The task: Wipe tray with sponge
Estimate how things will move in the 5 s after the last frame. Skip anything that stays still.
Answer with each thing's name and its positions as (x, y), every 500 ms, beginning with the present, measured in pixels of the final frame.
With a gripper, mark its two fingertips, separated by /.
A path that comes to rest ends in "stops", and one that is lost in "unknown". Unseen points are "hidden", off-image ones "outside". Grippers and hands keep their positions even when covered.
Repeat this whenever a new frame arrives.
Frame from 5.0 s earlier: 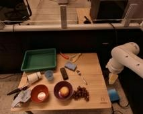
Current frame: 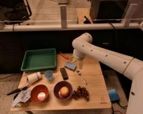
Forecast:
robot's right gripper: (79, 68)/(73, 56) (78, 66)/(72, 54) (78, 65)/(72, 54) (77, 65)/(72, 53) (77, 65)/(71, 54) (76, 66)/(70, 56) (71, 72)/(67, 62) (70, 72)/(68, 61) (71, 71)/(69, 60) (70, 72)/(70, 61) (70, 71)/(70, 64)

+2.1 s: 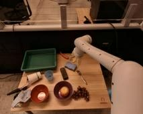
blue sponge: (71, 66) (71, 66) (71, 66) (71, 66) (71, 66) (71, 66) (70, 65) (70, 66) (67, 62) (57, 54) (54, 53)
robot's right gripper: (77, 65)/(71, 54) (75, 67)/(69, 57) (71, 72)/(68, 62) (70, 72)/(69, 61) (71, 71)/(70, 60) (70, 72)/(70, 61) (70, 70)/(70, 65) (70, 67)/(70, 67) (68, 65)/(68, 64) (59, 56)/(59, 56) (50, 53)/(49, 53)

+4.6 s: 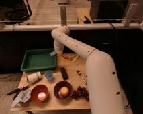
blue sponge: (55, 53) (53, 54) (51, 55) (49, 56) (47, 57) (45, 58) (44, 59) (46, 60) (45, 59) (42, 60) (37, 61)
robot's right gripper: (57, 55)/(56, 54) (49, 54)/(49, 53) (49, 61)/(48, 60) (48, 59)/(48, 59) (48, 59)/(47, 58) (47, 58)/(46, 58) (44, 60)/(43, 60) (46, 61)/(45, 61) (46, 61)/(45, 60) (40, 59)/(40, 59) (37, 62)/(36, 62)

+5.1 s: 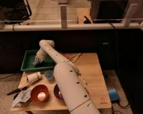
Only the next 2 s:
blue sponge: (37, 62) (40, 64) (45, 63) (47, 61) (45, 59)
robot's right gripper: (37, 63)/(36, 62) (39, 65)/(38, 64) (46, 65)/(45, 64) (47, 62)/(47, 62) (44, 60)/(44, 60)

